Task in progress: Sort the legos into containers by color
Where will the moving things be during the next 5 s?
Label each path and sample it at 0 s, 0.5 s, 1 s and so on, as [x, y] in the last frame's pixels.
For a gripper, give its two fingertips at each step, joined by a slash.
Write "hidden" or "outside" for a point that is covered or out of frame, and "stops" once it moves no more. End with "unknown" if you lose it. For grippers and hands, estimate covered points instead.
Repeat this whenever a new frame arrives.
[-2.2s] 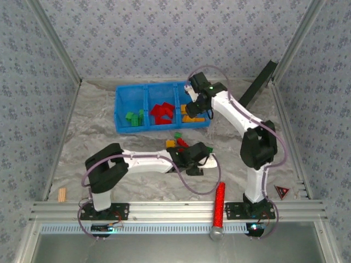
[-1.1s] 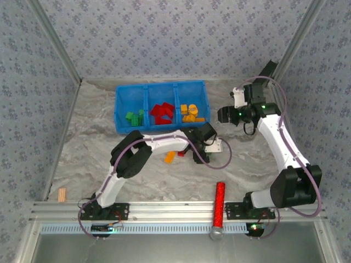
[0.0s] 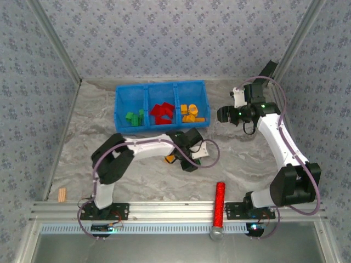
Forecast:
green lego brick: [197, 161] [155, 117] [139, 113] [139, 113] [139, 113] [138, 115] [136, 117] stops
long red lego brick: hidden [183, 144] hidden hidden [184, 146] hidden hidden hidden hidden [167, 105] [167, 105]
robot's left gripper: [192, 163]/[194, 168] [159, 124]/[164, 127] [132, 116]/[138, 117] [131, 121]/[136, 121] [129, 123]/[139, 122] [125, 117]/[136, 116] [118, 120]/[131, 119] [118, 137]/[131, 135] [137, 144]/[149, 145] [164, 134]/[175, 138] [172, 135]/[184, 139]
robot's right gripper: [220, 115]/[235, 115] [201, 133]/[215, 130] [183, 146]/[195, 141] [179, 144]/[189, 139] [180, 145]/[187, 142] [182, 144]/[186, 142] [171, 113]/[175, 111] [161, 111]/[165, 109] [160, 112]/[165, 108] [179, 100]/[187, 96] [212, 112]/[225, 111]

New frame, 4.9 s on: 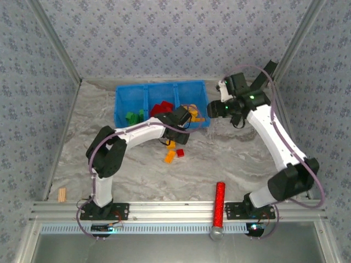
robot's left gripper: [172, 134]/[183, 139] [175, 135]/[185, 139] [175, 137]/[183, 139] [176, 135]/[181, 136] [170, 123]/[176, 125] [132, 113]/[138, 113] [132, 119]/[137, 119] [126, 117]/[138, 116] [116, 104]/[131, 103] [108, 101]/[126, 99] [106, 106]/[124, 104]
robot's right gripper: [211, 112]/[223, 111] [221, 121]/[235, 122] [220, 121]/[234, 122] [216, 125]/[229, 124] [211, 140]/[224, 137] [202, 146]/[216, 144] [181, 147]/[197, 145] [169, 146]/[184, 142] [166, 145]/[181, 141] [166, 145]/[178, 141] [170, 146]/[176, 144]

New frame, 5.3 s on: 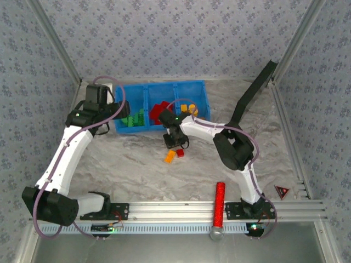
robot's left gripper: [107, 109]/[125, 107] [137, 130]/[154, 132] [165, 140]/[177, 150] [175, 145]/[182, 159] [178, 147]/[183, 160] [177, 148]/[182, 161] [180, 154]/[182, 158] [176, 140]/[179, 144] [161, 96]/[166, 99] [158, 100]/[163, 101] [157, 103]/[166, 105]
robot's right gripper: [171, 145]/[177, 143] [185, 119]/[191, 117] [190, 107]/[196, 105] [187, 106]/[193, 105] [186, 106]/[194, 103] [187, 104]/[195, 101] [199, 109]/[208, 107] [210, 127]/[219, 126] [198, 148]/[207, 146] [183, 159]/[194, 157] [175, 158]/[188, 156]

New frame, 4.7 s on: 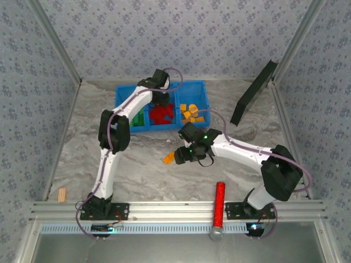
long yellow lego brick: [169, 158] [169, 158] [169, 158] [169, 158] [170, 158] [175, 156] [195, 125] hidden hidden [185, 103] [187, 103]
robot's left gripper: [160, 102]/[164, 103] [157, 106]/[167, 107] [154, 84]/[166, 85] [129, 69]/[143, 69] [119, 75]/[137, 79] [98, 83]/[123, 84] [96, 112]/[120, 114] [100, 123]/[122, 126] [95, 128]/[117, 128] [90, 131]/[110, 127] [92, 129]/[110, 124]
robot's right gripper: [179, 160]/[191, 157] [173, 155]/[186, 153] [166, 154]/[184, 156] [163, 156]/[180, 163] [166, 154]/[177, 161] [172, 156]/[179, 158] [195, 127]/[202, 127] [194, 102]/[200, 101] [188, 101]/[197, 99] [200, 99]/[220, 93] [233, 121]/[255, 121]

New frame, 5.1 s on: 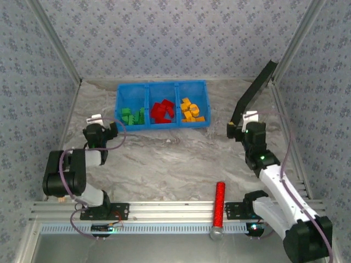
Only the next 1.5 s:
robot's right gripper: [233, 123]/[255, 123] [235, 132]/[255, 133] [233, 125]/[252, 125] [233, 125]/[252, 125]

